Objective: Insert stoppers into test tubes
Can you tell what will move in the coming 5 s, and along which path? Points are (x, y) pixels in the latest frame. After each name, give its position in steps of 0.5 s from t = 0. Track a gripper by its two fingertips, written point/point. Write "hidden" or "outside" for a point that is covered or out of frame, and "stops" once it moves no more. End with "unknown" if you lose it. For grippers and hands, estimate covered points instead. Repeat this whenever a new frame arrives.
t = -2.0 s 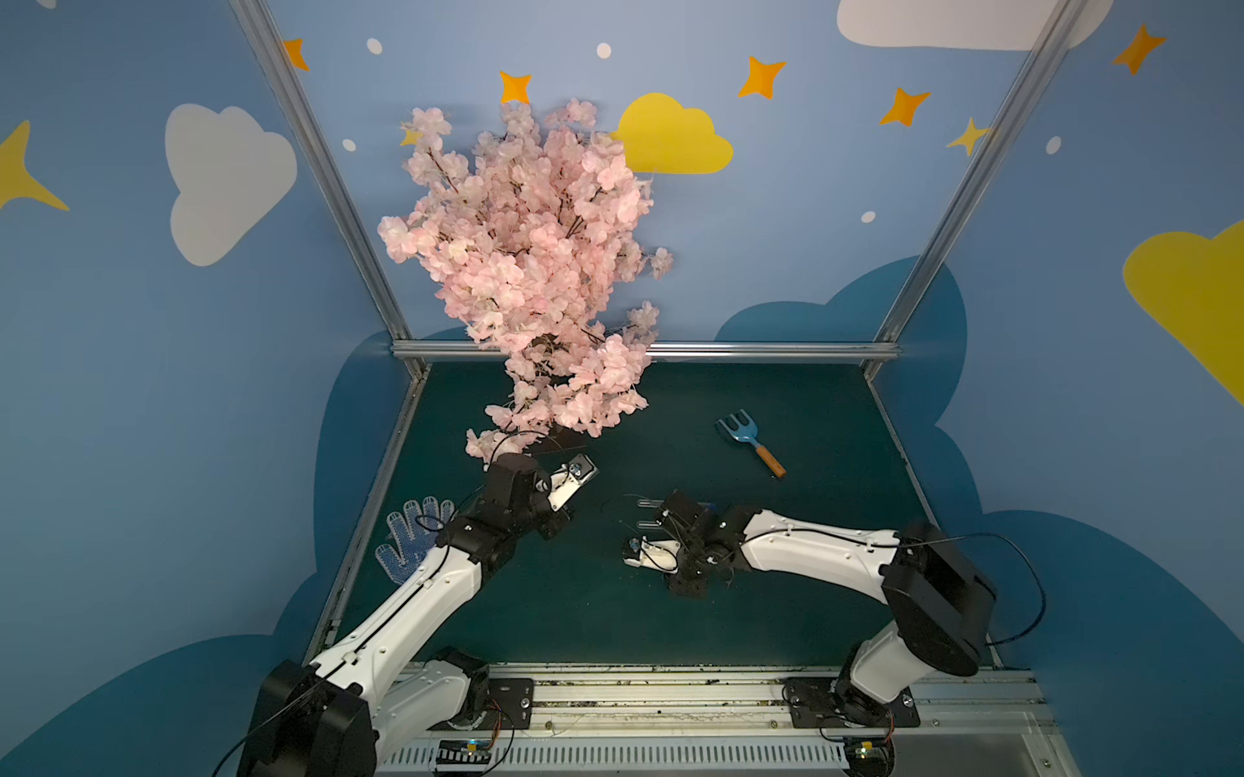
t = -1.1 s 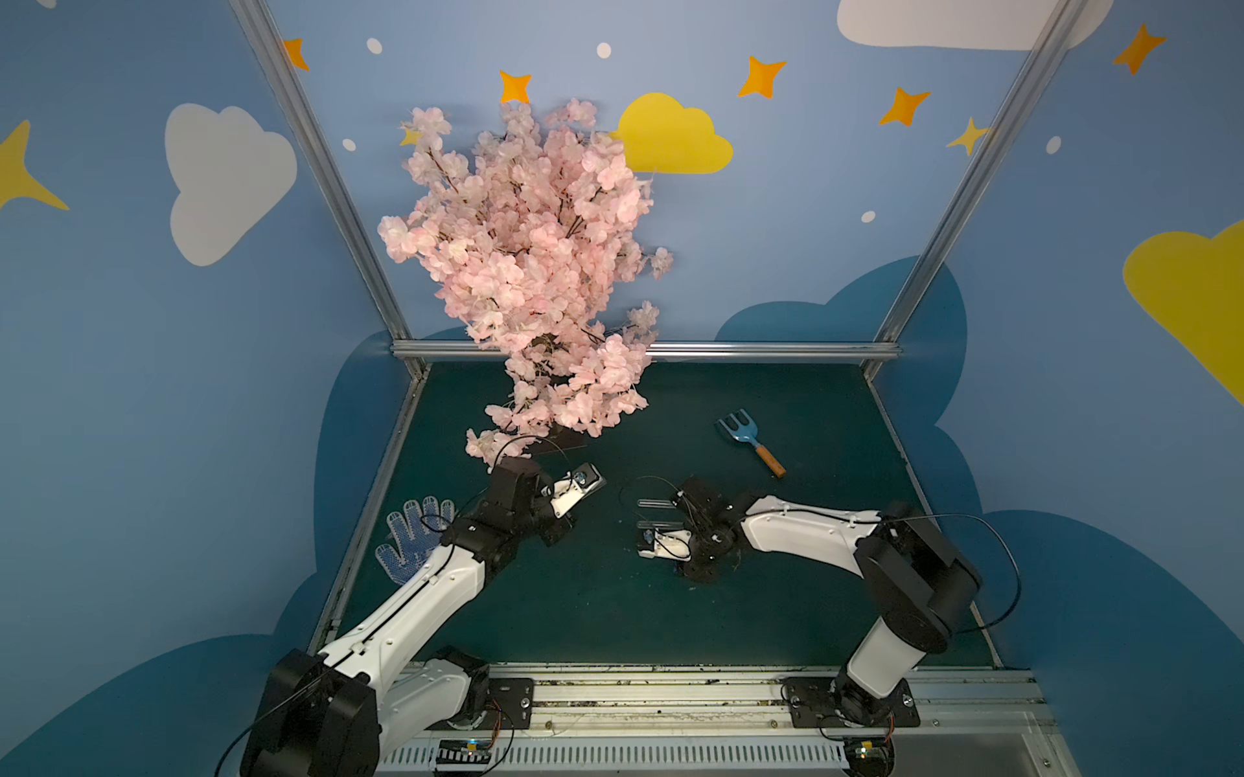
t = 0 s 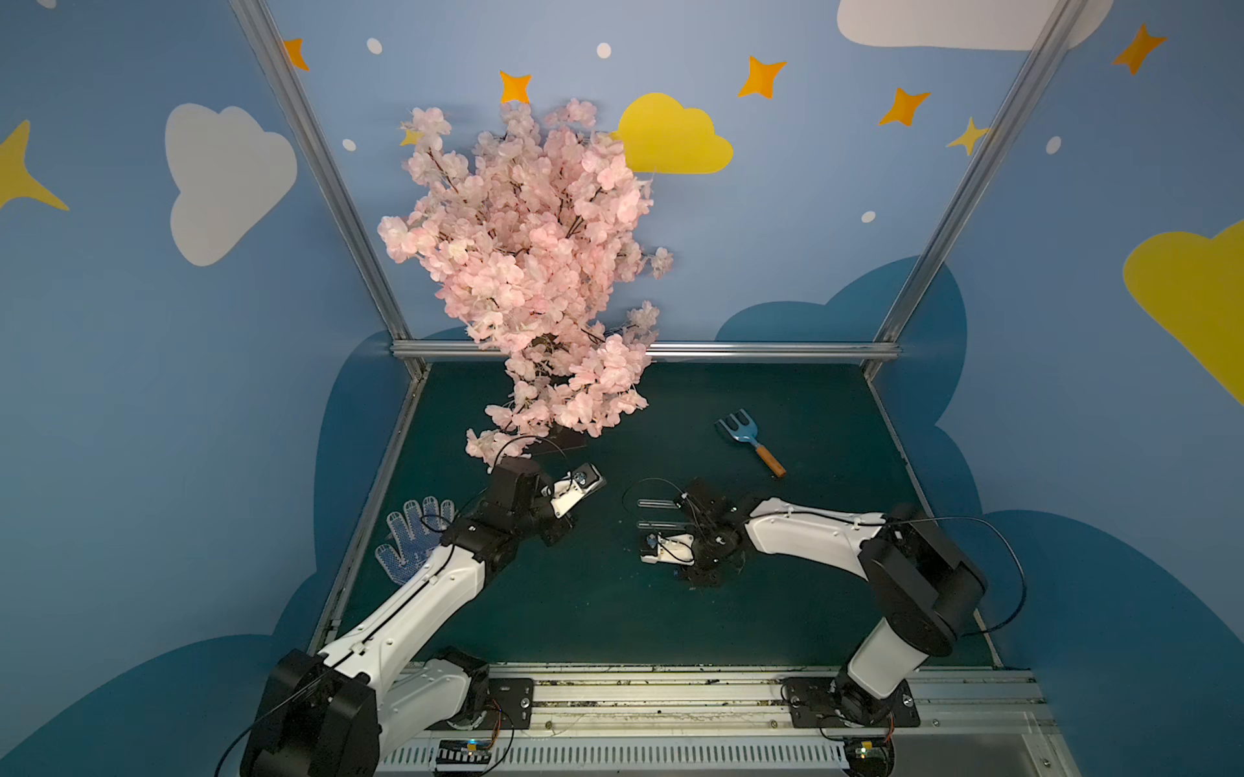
clear test tube: hidden hidden (595, 515) (615, 532) (622, 539) (625, 540) (626, 540) stops
left gripper: (570, 499)/(577, 507) (570, 499)/(577, 507) (593, 511)/(596, 520) (614, 527)/(613, 537) (621, 533)/(618, 543) (624, 534)/(620, 544) (624, 534)/(620, 544) (626, 535)/(622, 545) stops
right gripper: (680, 571)/(686, 579) (680, 571)/(684, 579) (678, 564)/(682, 573) (676, 551)/(679, 561) (675, 544)/(677, 554) (674, 544)/(676, 554) (673, 544)/(675, 554) (674, 546)/(676, 556) (675, 549)/(677, 559) stops

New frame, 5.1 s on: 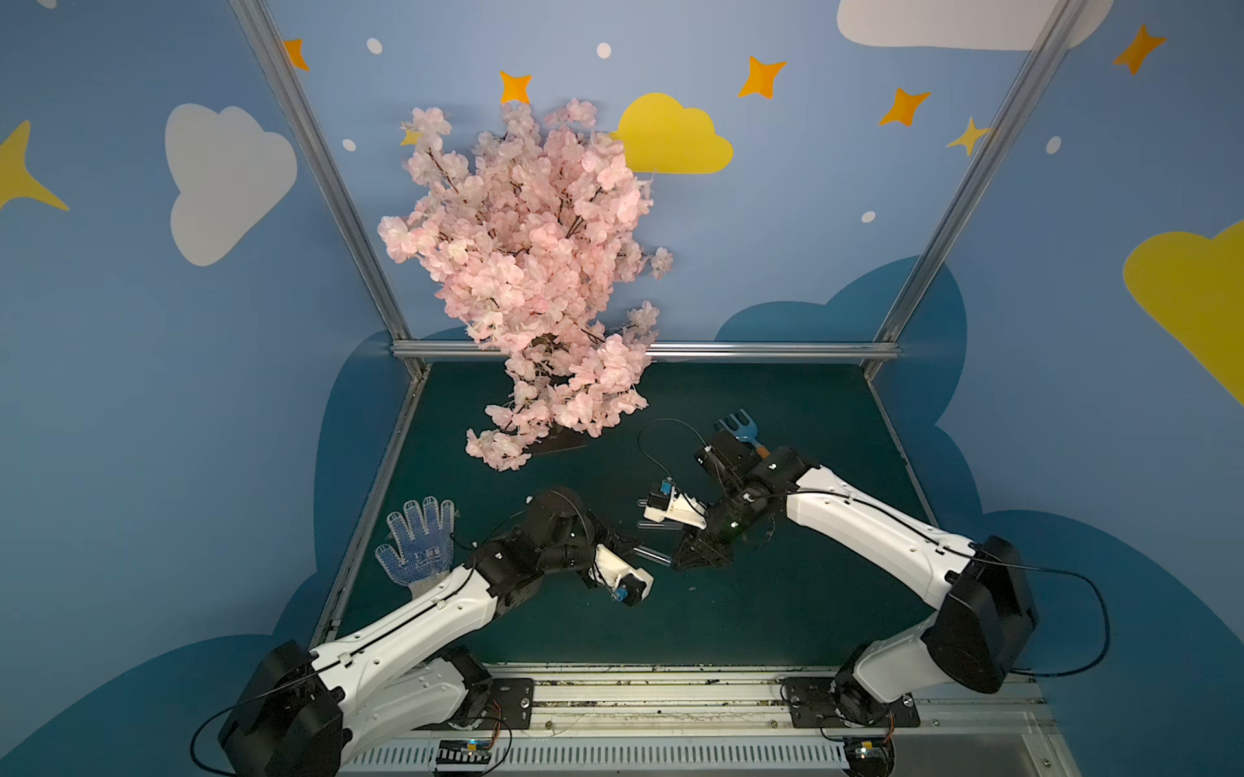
small blue stopper: (676, 563) (673, 567) (669, 557) hidden hidden hidden (643, 589) hidden hidden hidden hidden
left gripper: (632, 542)/(628, 552) (632, 544)/(626, 554) (629, 538)/(624, 547) (626, 536)/(622, 546) (624, 536)/(620, 546) (594, 524)/(595, 533) (557, 508)/(564, 516) (544, 503)/(552, 511) stops
right gripper: (674, 559)/(680, 567) (671, 561)/(676, 569) (667, 553)/(673, 561) (673, 528)/(677, 538) (681, 499)/(683, 510) (665, 528)/(672, 537) (644, 570)/(656, 577) (626, 589)/(641, 592) stops

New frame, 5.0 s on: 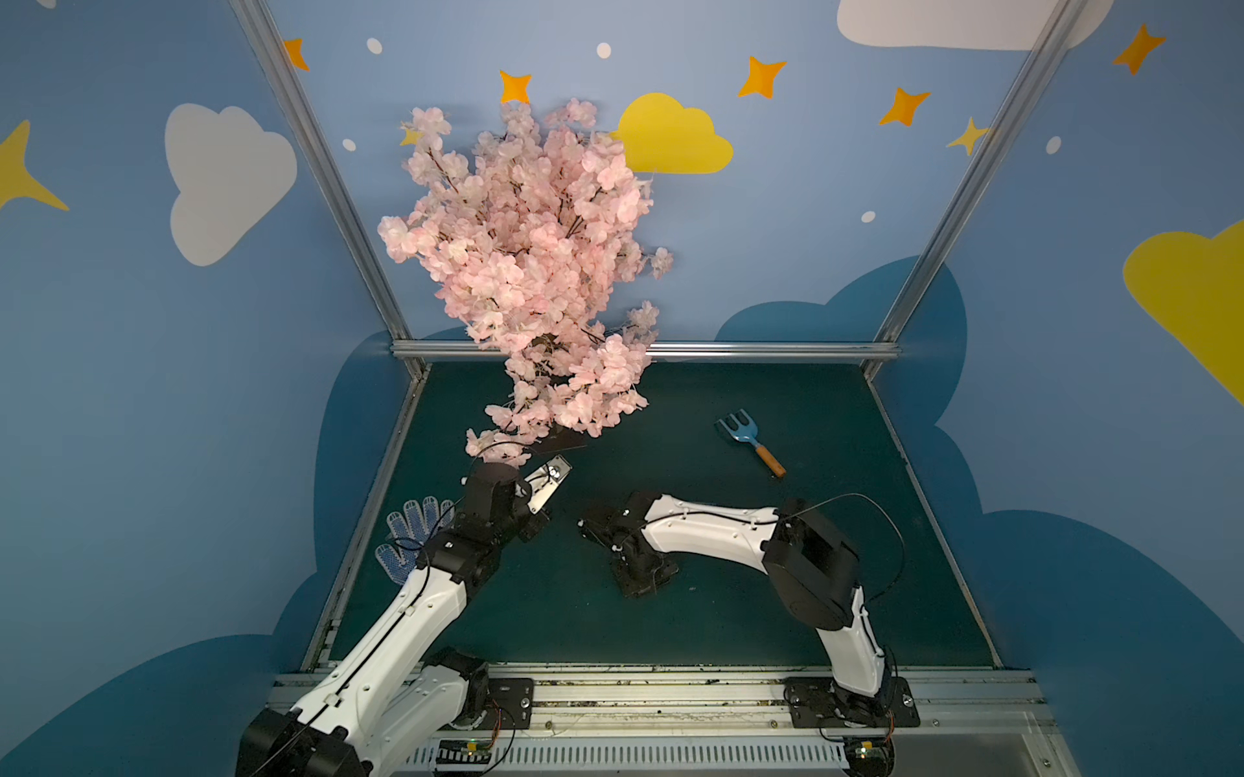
right gripper: (624, 591)/(638, 594) (628, 589)/(641, 592) (640, 583)/(652, 587) (654, 578)/(667, 581) (657, 578)/(670, 580) (654, 576)/(668, 578) (662, 566)/(675, 571) (671, 559)/(682, 570) (665, 568)/(678, 576) stops

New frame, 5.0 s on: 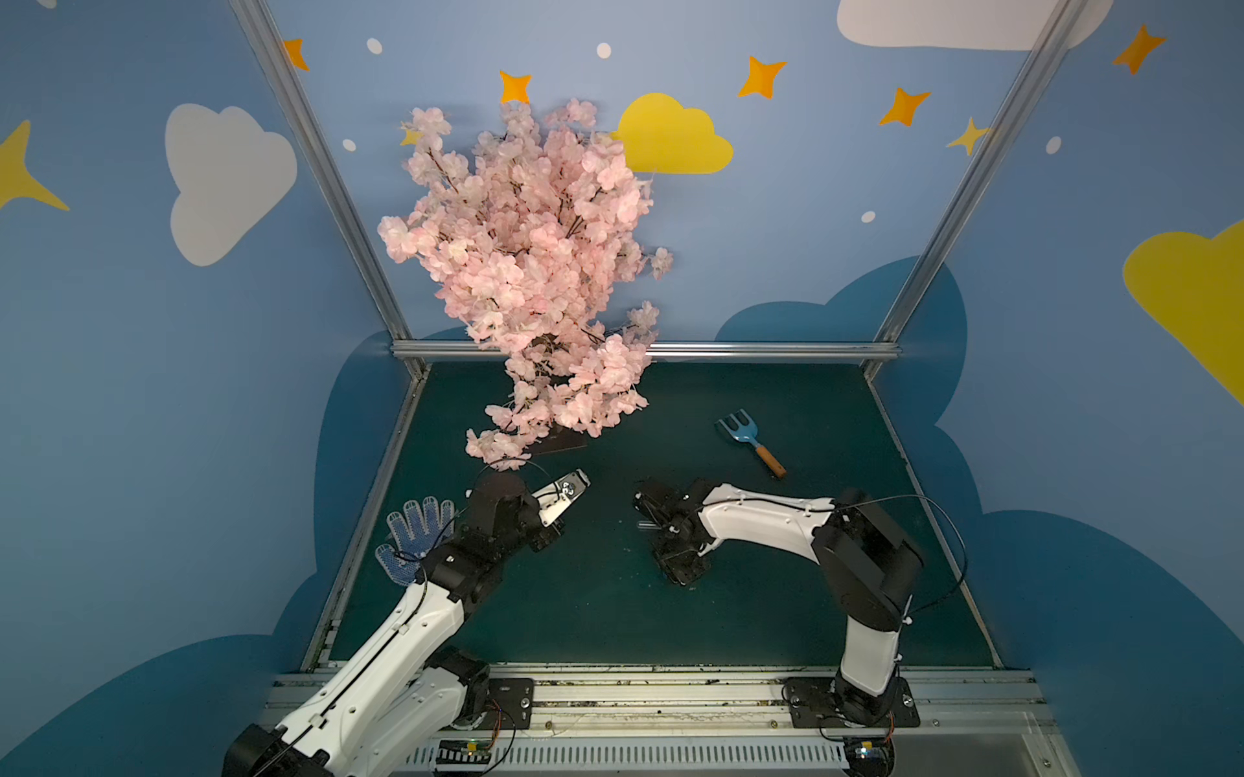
clear test tube: hidden hidden hidden hidden hidden hidden hidden (582, 513) (606, 524) (612, 533) (613, 536)
left gripper: (558, 509)/(564, 517) (558, 509)/(564, 517) (558, 509)/(564, 517) (558, 509)/(564, 517) (558, 509)/(564, 517) (559, 509)/(564, 517) (564, 507)/(569, 516) (582, 509)/(584, 519) (608, 519)/(608, 529) (616, 529)/(612, 538) (617, 532)/(613, 542)
right gripper: (669, 577)/(680, 583) (668, 578)/(679, 584) (667, 579)/(676, 585) (667, 578)/(676, 584) (670, 577)/(678, 583) (673, 567)/(680, 573) (672, 535)/(677, 543) (670, 519)/(674, 526) (659, 535)/(665, 543) (653, 541)/(659, 549) (652, 549)/(658, 557)

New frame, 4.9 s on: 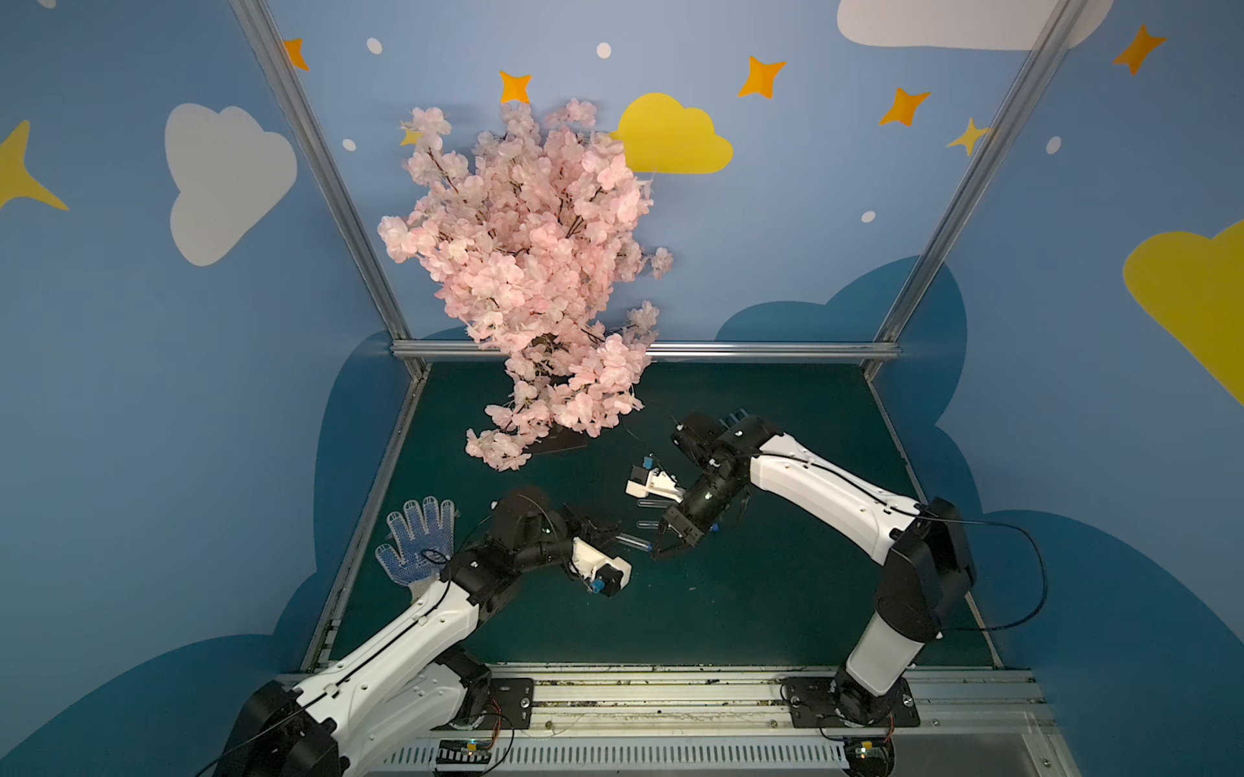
clear test tube: (612, 534) (617, 539) (620, 540) (622, 541) (619, 538) (612, 533) (609, 535) (610, 542) (619, 547) (641, 551) (656, 557)
small blue stopper: (655, 550) (657, 556) (661, 556) (663, 556) (658, 552) (648, 545) (646, 544) (647, 546) (657, 549) (681, 551) (695, 557)
left gripper: (616, 530)/(612, 540) (620, 535)/(617, 545) (624, 536)/(620, 546) (625, 537)/(621, 547) (622, 535)/(618, 544) (617, 529)/(613, 538) (612, 530)/(609, 540) (609, 536)/(608, 546) (614, 542)/(614, 552) (634, 547)/(634, 557) (648, 552)/(648, 563)
right gripper: (651, 546)/(657, 554) (655, 552)/(661, 559) (659, 552)/(665, 560) (661, 554)/(667, 561) (656, 549)/(663, 557) (646, 541)/(654, 549) (650, 532)/(656, 541) (660, 521)/(665, 532) (690, 509)/(694, 523) (750, 496)/(752, 513) (764, 498)/(766, 514)

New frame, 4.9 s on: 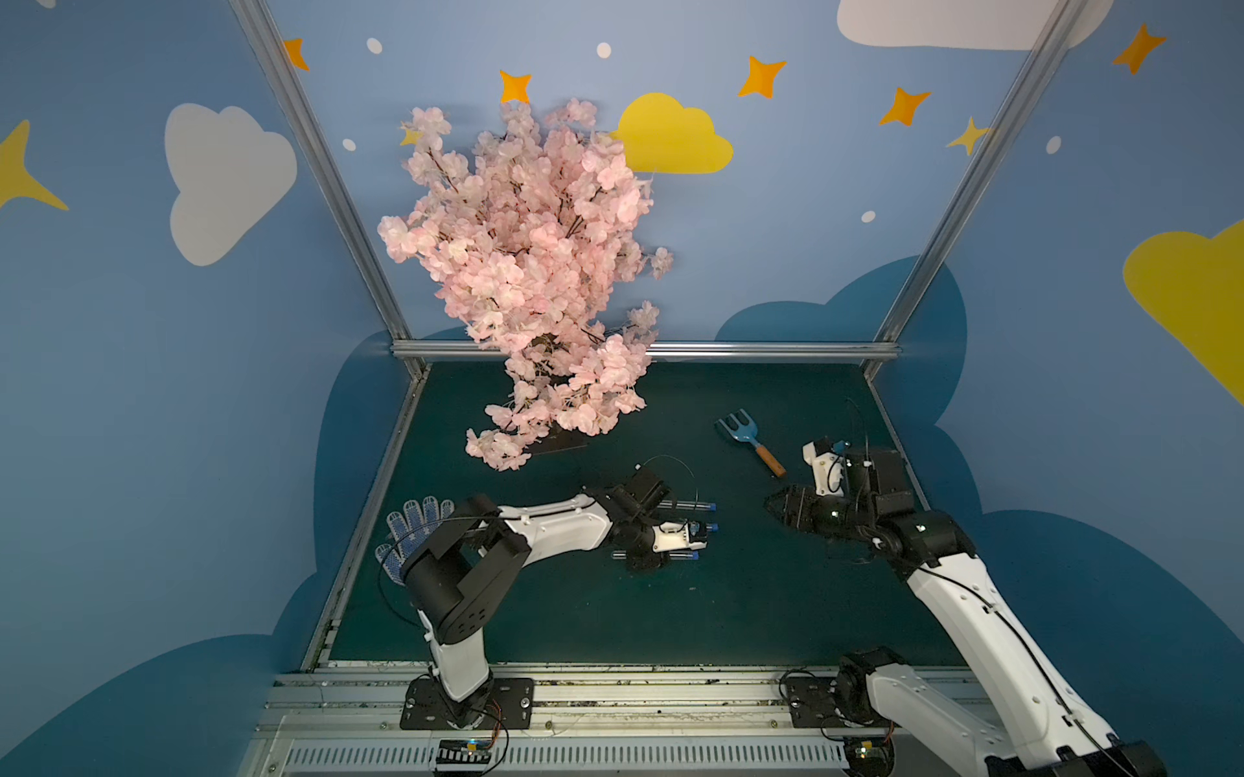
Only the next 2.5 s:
left gripper: (647, 552)/(647, 561) (651, 556)/(651, 567) (632, 543)/(636, 559) (549, 493)/(569, 497) (527, 489)/(547, 495) (509, 486)/(529, 493)
right gripper: (764, 497)/(766, 513) (766, 503)/(768, 517) (777, 497)/(779, 514) (803, 494)/(807, 515) (793, 488)/(797, 507) (785, 484)/(789, 501)

